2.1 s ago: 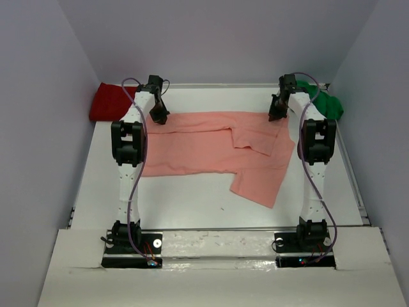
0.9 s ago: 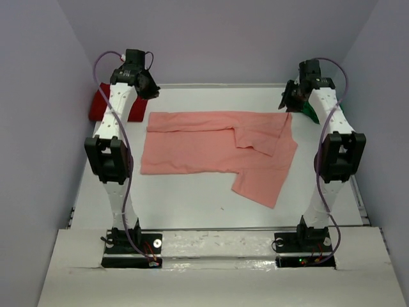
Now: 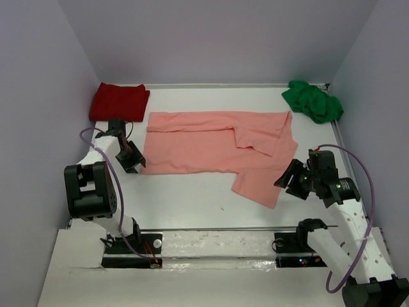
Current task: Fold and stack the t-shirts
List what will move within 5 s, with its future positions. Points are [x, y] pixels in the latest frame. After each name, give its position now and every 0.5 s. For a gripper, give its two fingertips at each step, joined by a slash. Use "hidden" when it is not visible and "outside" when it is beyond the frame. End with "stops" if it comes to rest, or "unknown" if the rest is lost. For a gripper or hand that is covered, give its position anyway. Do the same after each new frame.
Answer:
pink t-shirt: [224, 148] [224, 148] [224, 148] [224, 148] [224, 148] [224, 148] [224, 148] [223, 144] [222, 142] stops
left gripper: [137, 173]/[146, 167] [139, 177]/[147, 170] [145, 173]/[148, 171] [145, 172]/[148, 170] [146, 172]/[148, 170] [146, 171]/[148, 170] [146, 171]/[148, 169] [144, 162]/[146, 160] [144, 157]/[146, 155] [146, 162]/[148, 160] [145, 163]/[147, 161]
right gripper: [273, 185]/[286, 192] [275, 191]/[285, 198] [274, 192]/[285, 200] [272, 197]/[281, 205] [269, 202]/[277, 209] [269, 205]/[273, 208] [270, 196]/[273, 198] [269, 175]/[272, 176] [271, 160]/[274, 161] [276, 145]/[278, 146] [277, 139]/[280, 140]

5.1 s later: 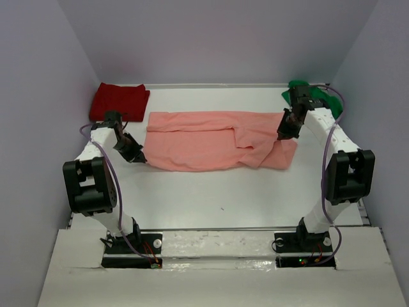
pink t-shirt: [219, 141] [220, 137] [220, 135] [220, 133] [219, 132] [220, 131] [221, 130] [221, 130] stops
left gripper: [145, 162]/[147, 161] [142, 161]/[143, 159] [140, 154]/[142, 152] [141, 148]/[142, 146] [142, 136]/[144, 134] [146, 130]/[148, 128] [146, 130]/[148, 128] [147, 128]/[149, 126] [149, 124]/[151, 122] [146, 125]/[153, 118] [145, 120]/[153, 111]
right gripper: [277, 139]/[280, 140] [284, 131]/[286, 132] [284, 124]/[287, 125] [284, 120]/[287, 120] [284, 117]/[287, 117] [285, 116]/[287, 116] [285, 114]/[288, 115] [285, 114]/[288, 115] [284, 113]/[286, 113] [281, 112]/[286, 114] [280, 115]/[286, 119]

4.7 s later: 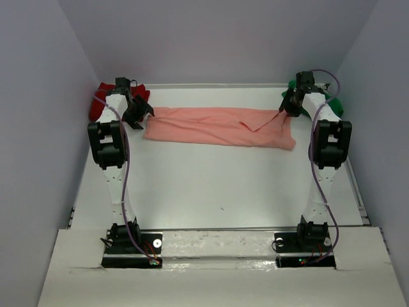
pink t-shirt: [222, 127] [222, 127] [222, 127] [222, 127] [221, 130] [221, 133] [218, 142] [216, 150] [214, 155] stops
left gripper: [143, 129]/[154, 116] [146, 112]/[152, 107] [171, 123]/[174, 121] [173, 123]/[175, 121] [171, 131]/[173, 129] [167, 140]/[170, 139] [164, 141]/[167, 139] [162, 140]/[165, 138] [183, 145]/[186, 143] [205, 154]/[208, 153] [212, 161]/[214, 160]
right gripper: [279, 111]/[287, 116] [280, 119]/[285, 121] [275, 127]/[279, 129] [272, 133]/[275, 134] [273, 141]/[276, 142] [274, 150]/[277, 151] [271, 148]/[277, 151] [268, 144]/[276, 149] [259, 145]/[267, 152] [249, 151]/[256, 157] [244, 154]/[250, 160]

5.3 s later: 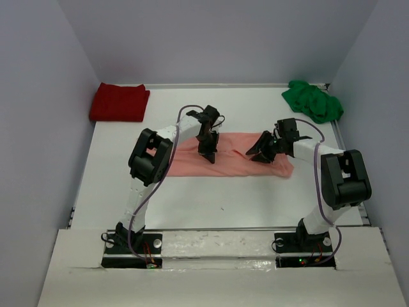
left gripper: [212, 164]/[215, 162] [212, 164]/[215, 162] [212, 164]/[215, 162] [212, 164]/[215, 162] [212, 164]/[215, 162] [212, 165]/[214, 163] [196, 155]/[199, 154] [177, 143]/[180, 141] [171, 148]/[173, 147] [166, 147]/[168, 146] [164, 150]/[166, 149]
right gripper: [245, 154]/[251, 160] [241, 150]/[246, 155] [235, 145]/[240, 149] [229, 139]/[235, 143] [228, 130]/[233, 133] [229, 109]/[234, 112] [239, 122]/[244, 125] [253, 144]/[256, 146] [257, 166]/[260, 166] [258, 176]/[261, 177] [257, 174]/[259, 175]

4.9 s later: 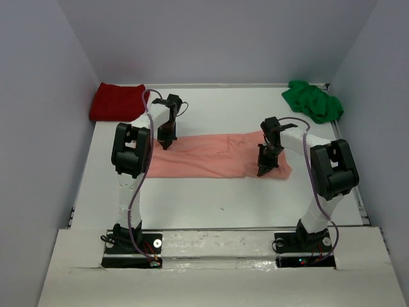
pink t-shirt: [214, 157] [212, 154] [206, 152] [198, 153] [197, 159] [197, 161] [199, 160] stops
left gripper: [164, 150]/[166, 149] [163, 151]/[165, 150] [160, 158]/[163, 157] [163, 170]/[165, 170] [176, 178]/[179, 177] [187, 183]/[189, 182] [195, 183]/[197, 182] [201, 182]/[204, 182] [203, 184]/[205, 183] [201, 179]/[203, 179] [190, 145]/[192, 144]
right gripper: [257, 176]/[259, 177] [255, 167]/[258, 168] [251, 154]/[254, 154] [245, 139]/[247, 140] [238, 131]/[240, 133] [231, 126]/[233, 127] [225, 122]/[228, 123] [222, 118]/[225, 120] [222, 114]/[225, 115] [222, 105]/[230, 106] [227, 75]/[241, 79]

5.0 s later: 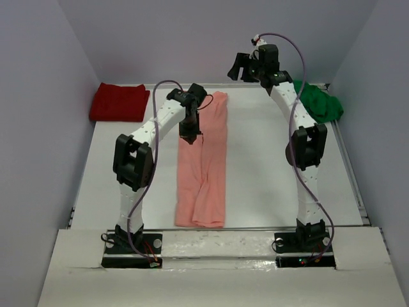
left gripper: [190, 145]/[192, 144] [173, 165]/[177, 164] [170, 192]/[176, 190] [172, 211]/[180, 209] [175, 214]/[183, 211] [177, 216]/[184, 213] [175, 217]/[183, 214] [175, 219]/[183, 217] [175, 223]/[183, 220] [176, 223]/[185, 219] [177, 226]/[184, 224]
right gripper: [228, 75]/[241, 79] [230, 136]/[242, 141] [231, 195]/[243, 201] [228, 224]/[240, 229] [223, 223]/[232, 227] [220, 222]/[225, 224] [222, 222]/[223, 223] [223, 221]/[225, 222] stops

